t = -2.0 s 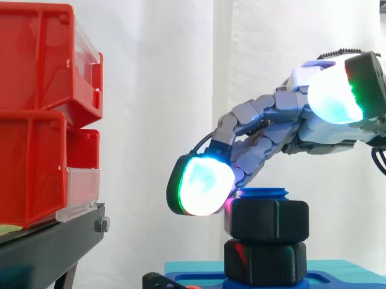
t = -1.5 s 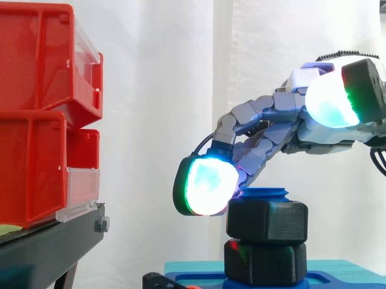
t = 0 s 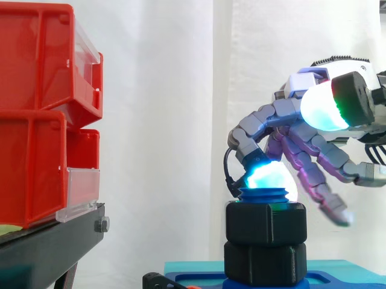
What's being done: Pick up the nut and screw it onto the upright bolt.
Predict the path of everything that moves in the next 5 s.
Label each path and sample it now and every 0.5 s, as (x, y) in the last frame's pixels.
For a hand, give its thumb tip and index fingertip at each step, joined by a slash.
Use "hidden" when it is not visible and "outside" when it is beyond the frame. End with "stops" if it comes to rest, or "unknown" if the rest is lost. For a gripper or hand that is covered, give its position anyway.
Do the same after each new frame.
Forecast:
five-fingered robot hand: (311, 110)/(281, 194) (300, 73)/(263, 164) (302, 63)/(211, 149) (308, 66)/(199, 150) (313, 80)/(198, 165) (318, 96)/(200, 181) (317, 103)/(198, 187) (314, 116)/(197, 196) (310, 128)/(199, 205) (309, 128)/(209, 208) (304, 126)/(224, 209)

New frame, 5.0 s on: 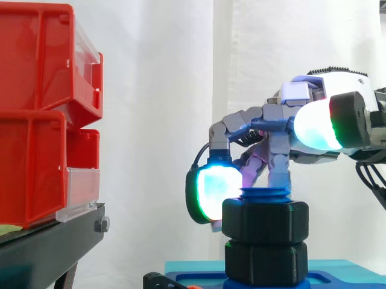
five-fingered robot hand: (304, 126)/(224, 209) (300, 133)/(239, 205) (300, 136)/(271, 197) (292, 99)/(228, 162) (291, 95)/(202, 161) (295, 114)/(191, 183) (293, 130)/(200, 199) (292, 147)/(208, 215) (291, 152)/(234, 214) (291, 157)/(251, 214) (299, 160)/(236, 223)

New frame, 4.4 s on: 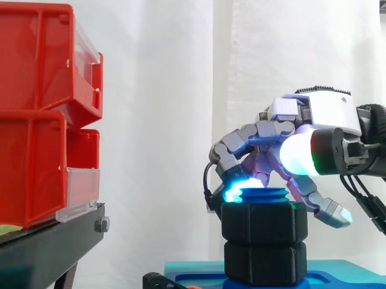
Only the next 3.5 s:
five-fingered robot hand: (289, 156)/(255, 213) (298, 159)/(239, 222) (306, 163)/(224, 231) (314, 166)/(208, 240) (319, 189)/(215, 242) (318, 195)/(221, 242) (315, 189)/(227, 241) (314, 185)/(230, 240)

